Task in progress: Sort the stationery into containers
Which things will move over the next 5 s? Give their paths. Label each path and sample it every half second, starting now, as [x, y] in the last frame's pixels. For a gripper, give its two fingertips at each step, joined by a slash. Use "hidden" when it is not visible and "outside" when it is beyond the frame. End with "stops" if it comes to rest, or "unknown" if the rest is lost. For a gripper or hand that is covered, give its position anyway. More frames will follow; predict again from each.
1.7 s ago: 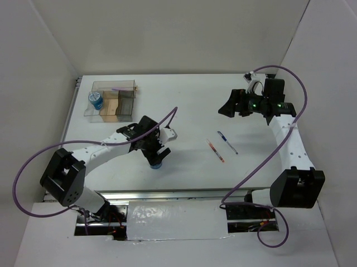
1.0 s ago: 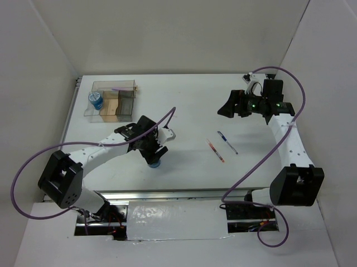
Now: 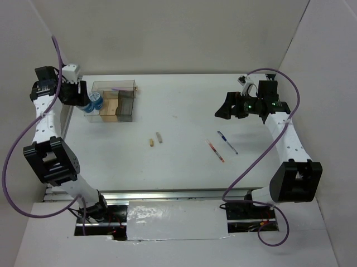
blue round tub: [86, 106] [87, 103] [88, 102] [90, 103] [91, 108] [92, 108] [94, 110] stops
robot's left gripper: [76, 99]/[90, 101] [79, 98]/[91, 98] [82, 99]/[94, 100] [83, 100]/[95, 101] [83, 103]/[96, 104] [84, 103]/[97, 105] [85, 100]/[100, 102] [130, 105]/[136, 109] [143, 136]/[152, 138] [145, 139]/[153, 140] [149, 141]/[153, 142]

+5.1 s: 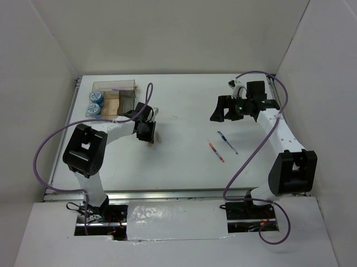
small tan eraser: [151, 142] hidden hidden [113, 101] [113, 101] [113, 101] [113, 101] hidden hidden [113, 101] [113, 101]
long grey eraser: [159, 137] [159, 137] [159, 137] [159, 137] [159, 137] [159, 137] [157, 136] [137, 118] hidden hidden [112, 110]
robot's left gripper: [150, 141]/[152, 142] [119, 95]/[122, 95] [109, 98]/[112, 98] [107, 95]/[115, 94] [141, 120]/[151, 121] [151, 136]/[162, 137] [156, 138]/[160, 138] [134, 114]/[135, 114] [112, 102]/[113, 102] [106, 101]/[114, 101] [104, 101]/[110, 101]
robot's right gripper: [211, 119]/[224, 117] [210, 119]/[224, 118] [210, 119]/[224, 118] [210, 119]/[224, 118] [211, 119]/[224, 118] [211, 119]/[224, 118] [211, 119]/[224, 118] [211, 120]/[224, 118] [209, 121]/[223, 119] [208, 126]/[222, 124] [206, 130]/[220, 126]

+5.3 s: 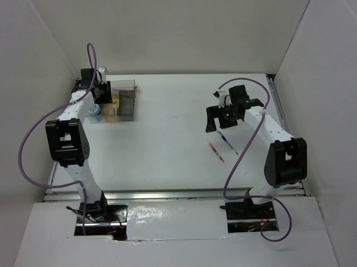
orange pen: [215, 151] [215, 151] [215, 151] [211, 150] [185, 136] [170, 130] [167, 128] [142, 95] [123, 90] [123, 97] [126, 104]
robot's left gripper: [104, 101]/[112, 101] [96, 101]/[110, 100] [98, 110]/[112, 109] [105, 113]/[118, 112] [139, 120]/[148, 121] [160, 125]/[168, 126] [167, 123]/[168, 123] [145, 91]/[146, 91] [120, 88]/[121, 88] [123, 92]/[124, 92] [122, 95]/[130, 95]
robot's right gripper: [207, 131]/[221, 128] [206, 146]/[215, 141] [210, 152]/[217, 149] [214, 153]/[214, 153] [184, 136]/[184, 136] [170, 132]/[170, 132] [167, 131]/[167, 131] [188, 118]/[194, 117] [206, 122]/[213, 122] [211, 123]/[219, 122] [218, 129]/[226, 128]

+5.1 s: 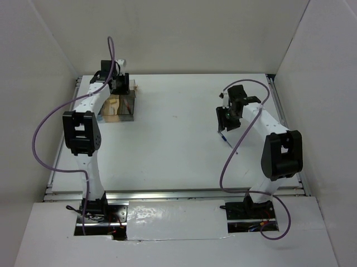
blue pen: [228, 142] [228, 142] [229, 139] [229, 139] [227, 138] [212, 131] [192, 114] [184, 114] [173, 111] [137, 92] [124, 93]
robot's left gripper: [122, 92]/[130, 92] [120, 88]/[129, 90] [123, 97]/[131, 99] [127, 97]/[135, 99] [128, 97]/[136, 100] [132, 106]/[143, 108] [163, 120]/[172, 123] [179, 122]/[186, 124] [183, 121]/[183, 121] [131, 93]/[132, 93] [123, 94]/[124, 94]
robot's right gripper: [219, 131]/[227, 130] [223, 146]/[230, 144] [227, 142]/[232, 141] [226, 135]/[232, 133] [226, 140]/[231, 138] [216, 135]/[216, 135] [190, 111]/[190, 111] [181, 114]/[181, 114] [179, 113]/[181, 114] [199, 111]/[208, 112] [205, 117]/[217, 117]

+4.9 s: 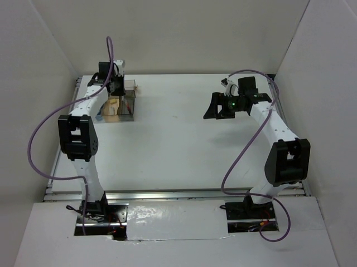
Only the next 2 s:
blue pen: [124, 92] [124, 99] [126, 103] [129, 104] [132, 105]
robot's left gripper: [123, 92]/[124, 92] [124, 98]/[125, 99] [126, 104]/[127, 105] [124, 107]/[130, 107] [117, 84]/[128, 85]

